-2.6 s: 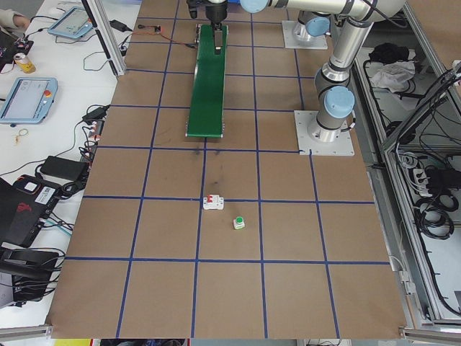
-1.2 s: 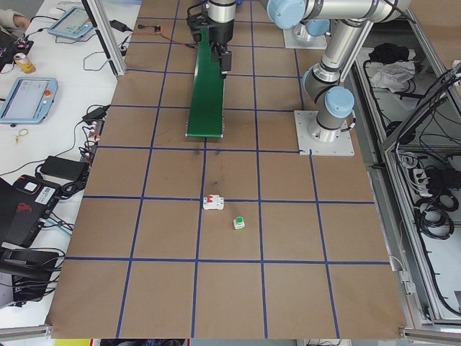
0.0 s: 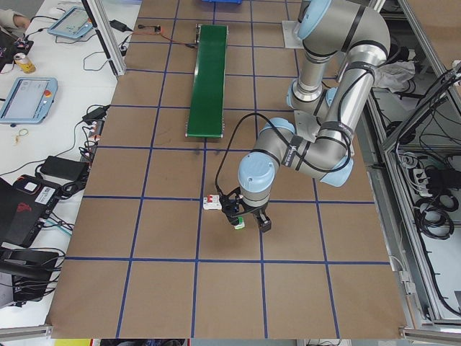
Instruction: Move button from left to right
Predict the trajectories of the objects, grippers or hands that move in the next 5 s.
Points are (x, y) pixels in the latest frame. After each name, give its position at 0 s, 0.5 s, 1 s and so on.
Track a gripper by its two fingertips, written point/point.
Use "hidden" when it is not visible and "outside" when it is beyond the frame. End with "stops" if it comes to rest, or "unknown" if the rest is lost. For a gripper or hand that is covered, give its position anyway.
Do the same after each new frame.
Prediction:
green push button with white base: (238, 223) (238, 223) (238, 223) (238, 223) (238, 223) (238, 218) (237, 211) (235, 202) (215, 159) (206, 131) (205, 113)
left gripper: (264, 231)/(252, 221) (256, 233)/(246, 222) (247, 235)/(239, 224) (241, 237)/(235, 225) (242, 235)/(237, 224) (243, 228)/(237, 219) (244, 220)/(237, 212) (243, 210)/(234, 202) (220, 162)/(212, 157) (211, 131)/(202, 129) (210, 112)/(201, 111)

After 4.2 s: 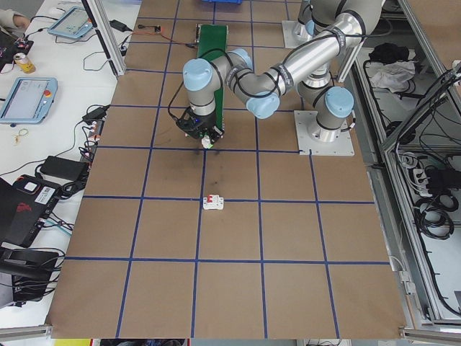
green push button with white base: (207, 142) (206, 124) (204, 106) (204, 99) (205, 103) (207, 107) (207, 109) (207, 110) (206, 111) (206, 112) (207, 107)
left gripper: (211, 143)/(203, 139) (210, 124)/(202, 122) (209, 105)/(200, 104) (209, 98)/(200, 98) (211, 102)/(201, 102) (212, 107)/(202, 106) (212, 108)/(202, 108) (212, 109)/(202, 109) (211, 111)/(202, 110) (211, 112)/(202, 111) (216, 112)/(200, 110)

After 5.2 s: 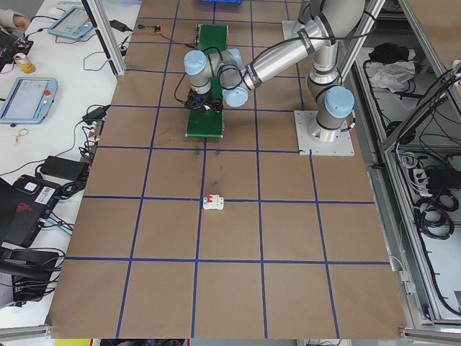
green push button with white base: (207, 105) (208, 97) (208, 89) (209, 81) (209, 74) (210, 68) (211, 61) (211, 55) (212, 49) (212, 43) (212, 40)
left gripper: (218, 112)/(199, 110) (218, 98)/(205, 93) (218, 84)/(211, 76) (218, 69)/(216, 60) (221, 53)/(217, 46) (219, 41)/(216, 35) (213, 32)/(212, 26) (209, 26)/(209, 20) stops
right gripper: outside outside outside outside outside outside outside outside (211, 28)/(213, 22) (211, 34)/(213, 28) (210, 40)/(212, 35)

